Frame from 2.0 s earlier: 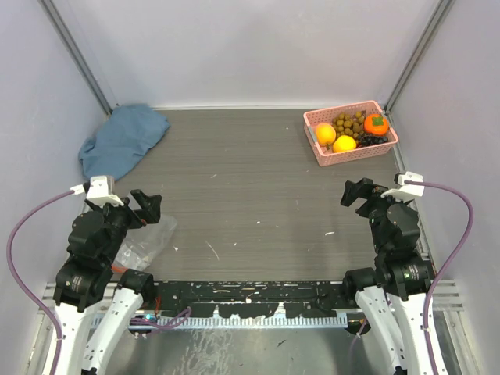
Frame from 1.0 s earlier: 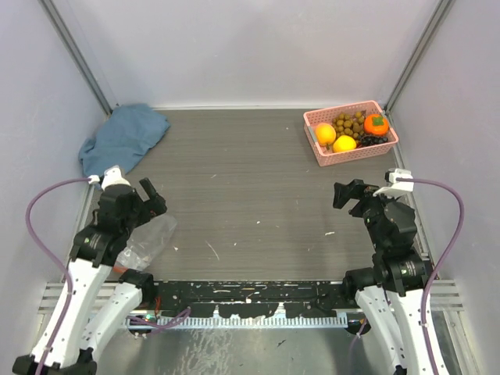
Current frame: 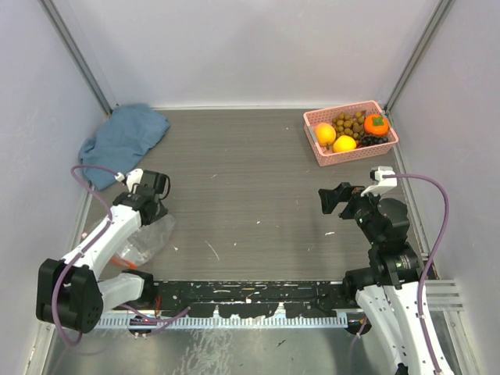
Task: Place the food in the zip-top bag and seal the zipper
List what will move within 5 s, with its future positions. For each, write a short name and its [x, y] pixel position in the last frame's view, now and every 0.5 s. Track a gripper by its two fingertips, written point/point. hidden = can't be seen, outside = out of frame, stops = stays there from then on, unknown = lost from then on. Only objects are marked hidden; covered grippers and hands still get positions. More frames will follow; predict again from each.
clear zip-top bag with orange zipper: [134, 238] [156, 220] [195, 205] [227, 205] [235, 207] [237, 209] [239, 210] [243, 212] [244, 214] [239, 212] [232, 209]
robot's left gripper: [151, 217]/[158, 213] [172, 208]/[173, 207] [211, 210]/[211, 210] [236, 216]/[237, 216] [250, 219]/[251, 219] [242, 219]/[255, 219] [198, 205]/[216, 198] [198, 220]/[209, 210] [210, 216]/[216, 210] [213, 209]/[213, 209] [205, 197]/[206, 197]
robot's right gripper: [320, 190]/[347, 190] [307, 193]/[329, 192] [275, 196]/[294, 194] [256, 194]/[275, 197] [254, 196]/[266, 201] [261, 200]/[261, 200] [266, 200]/[266, 200] [268, 201]/[269, 201] [268, 205]/[269, 205] [267, 205]/[270, 204] [257, 195]/[271, 192]

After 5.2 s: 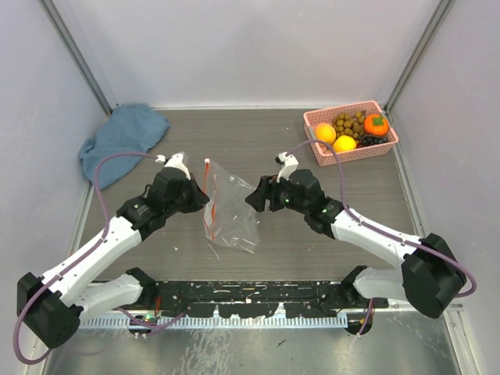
clear zip-top bag with orange zipper: [230, 208] [231, 208] [228, 203] [217, 195] [211, 193] [216, 200] [219, 200] [222, 200] [225, 199] [228, 199] [230, 198]
robot's left gripper: [206, 198]/[207, 198] [212, 196]/[213, 196] [211, 191]/[212, 191] [197, 182]/[198, 182] [186, 171]/[188, 171] [212, 189]/[214, 190] [226, 189]/[227, 189] [231, 190]/[232, 191] [225, 187]/[226, 187] [222, 188]/[235, 191] [222, 197]/[238, 202]
robot's right gripper: [247, 199]/[263, 194] [220, 192]/[238, 187] [221, 187]/[230, 185] [237, 184]/[237, 184] [220, 180]/[221, 179] [232, 199]/[237, 198] [225, 193]/[239, 194] [222, 199]/[234, 201] [240, 202]/[249, 202] [243, 201]/[251, 201] [241, 197]/[249, 197]

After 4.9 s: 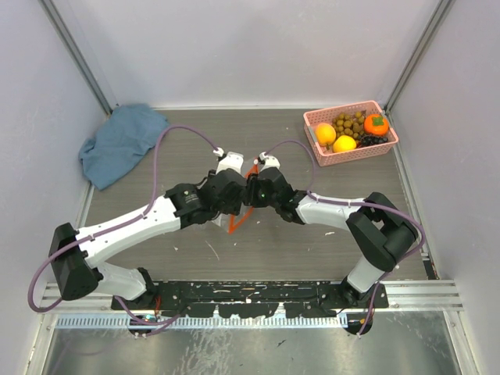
clear zip-top bag with orange zipper: [230, 198] [229, 196] [227, 192] [220, 188] [214, 183] stops
robot's left gripper: [222, 197]/[238, 201] [223, 197]/[225, 198] [219, 189]/[220, 189] [214, 186]/[215, 186] [209, 181]/[210, 182] [206, 183]/[207, 183] [206, 183]/[207, 183] [209, 187]/[210, 187] stops
robot's right gripper: [241, 197]/[249, 197] [243, 197]/[248, 197] [246, 198]/[247, 197] [236, 188]/[248, 185] [257, 174]/[274, 171] [303, 149]/[324, 150] [321, 127]/[342, 130] [314, 129]/[335, 131] [313, 129]/[334, 131] [313, 136]/[334, 137] [313, 139]/[333, 140]

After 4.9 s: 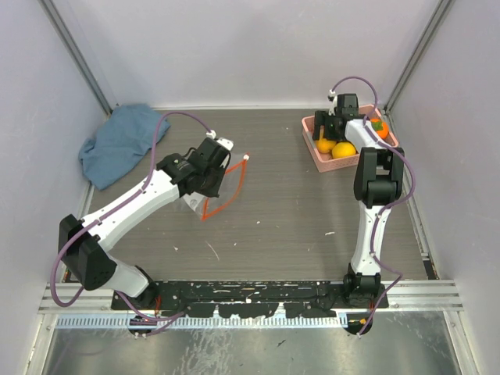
clear zip-top bag with orange zipper: [215, 186] [209, 184] [208, 184] [210, 186] [213, 188] [215, 190] [216, 194] [214, 199] [216, 200] [220, 202] [221, 205]
orange-yellow fruit with green leaf: [326, 142] [325, 142] [324, 138] [294, 165] [260, 184] [243, 189] [241, 187] [240, 196] [241, 202] [244, 202] [247, 200]
robot's left gripper: [212, 190]/[213, 190] [205, 187]/[206, 187] [205, 188]/[206, 189] [208, 190]/[209, 190] [211, 191]/[212, 191] [215, 193]/[216, 194] [222, 195]/[224, 195] [228, 193]/[229, 193] [229, 192]/[230, 192] [233, 197]/[234, 197] [239, 197]/[240, 197]
robot's right gripper: [313, 139]/[333, 140] [313, 137]/[333, 139] [314, 133]/[335, 136] [284, 158]/[304, 159] [253, 182]/[268, 182] [237, 182]/[247, 181] [236, 179]/[245, 179] [231, 190]/[242, 189] [229, 200]/[243, 195] [232, 202]/[248, 195] [224, 202]/[238, 195]

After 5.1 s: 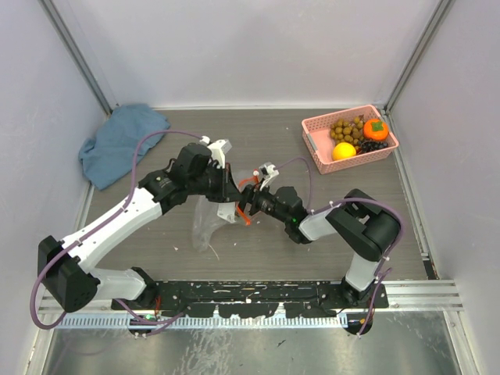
clear zip-top bag with orange zipper: [222, 205] [226, 208] [227, 206] [226, 202] [227, 199] [228, 192] [229, 186] [225, 184] [221, 182] [219, 186] [218, 189]
orange-yellow fruit with green leaf: [248, 199] [245, 201] [240, 200] [235, 200] [231, 199] [228, 196] [225, 194] [221, 192] [216, 191] [215, 195] [213, 197]
robot's left gripper: [241, 197]/[241, 197] [234, 195]/[235, 195] [237, 195]/[238, 195] [233, 193]/[234, 193] [227, 189]/[228, 189] [226, 188]/[227, 189] [219, 185]/[220, 185] [201, 177]/[202, 177] [205, 179]/[206, 179] [207, 183]/[208, 184] [209, 186]/[210, 186]
robot's right gripper: [223, 201]/[236, 194] [231, 202]/[249, 197] [227, 203]/[244, 197] [228, 201]/[247, 192] [243, 194]/[265, 185] [259, 190]/[271, 186] [254, 174]/[254, 174] [258, 163]/[259, 162] [244, 170]/[246, 169] [243, 179]/[254, 174] [265, 170]/[283, 163]

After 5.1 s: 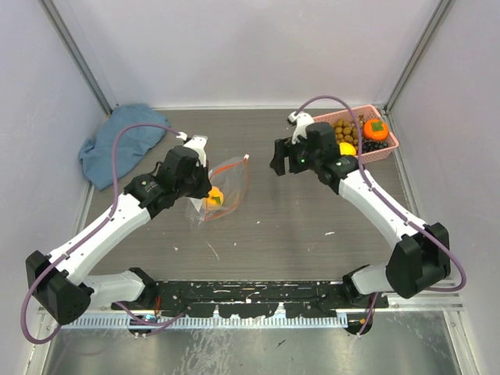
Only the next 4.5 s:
yellow lemon: [344, 152] [342, 152] [341, 153] [340, 153] [337, 157] [337, 158] [337, 159] [336, 159] [336, 157] [320, 154]
robot's left gripper: [209, 186]/[210, 186] [211, 187]/[212, 187] [211, 188]/[212, 188] [208, 188]/[209, 188] [202, 186]/[203, 186] stops
robot's right gripper: [272, 165]/[291, 159] [307, 145]/[333, 145] [329, 142]/[355, 144] [327, 150]/[351, 150] [323, 156]/[346, 156] [322, 159]/[346, 159] [323, 159]/[347, 158] [324, 161]/[346, 160] [324, 157]/[346, 157] [310, 148]/[334, 147]

